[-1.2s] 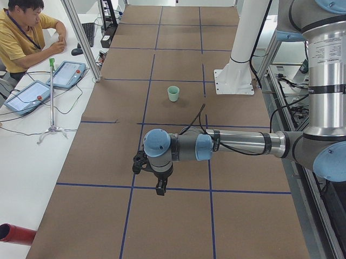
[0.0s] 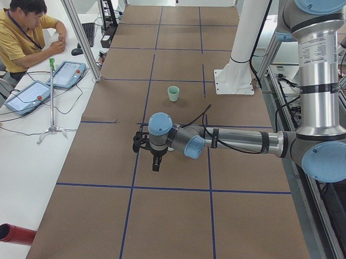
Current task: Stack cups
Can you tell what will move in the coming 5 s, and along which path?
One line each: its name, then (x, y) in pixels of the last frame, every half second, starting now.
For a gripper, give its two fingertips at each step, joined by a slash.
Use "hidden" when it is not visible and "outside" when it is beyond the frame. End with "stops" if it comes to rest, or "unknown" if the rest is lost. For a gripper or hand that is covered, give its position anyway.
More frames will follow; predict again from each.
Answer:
pale green cup: (171, 143) (171, 143) (171, 143) (169, 139) (167, 136) (159, 118) (157, 97) (164, 86) (170, 84) (172, 85) (173, 88)
robot gripper: (155, 171)/(157, 168) (161, 163)/(162, 159) (167, 154)/(168, 150) (168, 149)/(168, 145) (168, 144)/(168, 140) (162, 123)/(162, 119) (160, 99)/(160, 96) (167, 87)/(166, 85) (172, 85)/(172, 83) (173, 87)/(173, 85) (170, 93)/(170, 90)

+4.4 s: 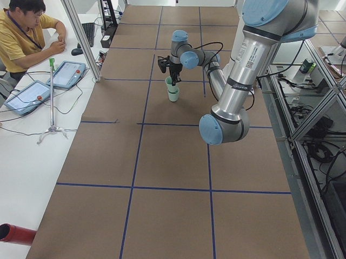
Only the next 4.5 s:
pale green cup: (171, 85) (172, 87) (173, 90) stops
robot gripper: (174, 85)/(174, 83) (171, 91)/(171, 88) (168, 97)/(168, 94) (164, 114)/(165, 110) (158, 158)/(160, 154) (156, 190)/(158, 186) (162, 201)/(164, 198) (164, 205)/(165, 201) stops

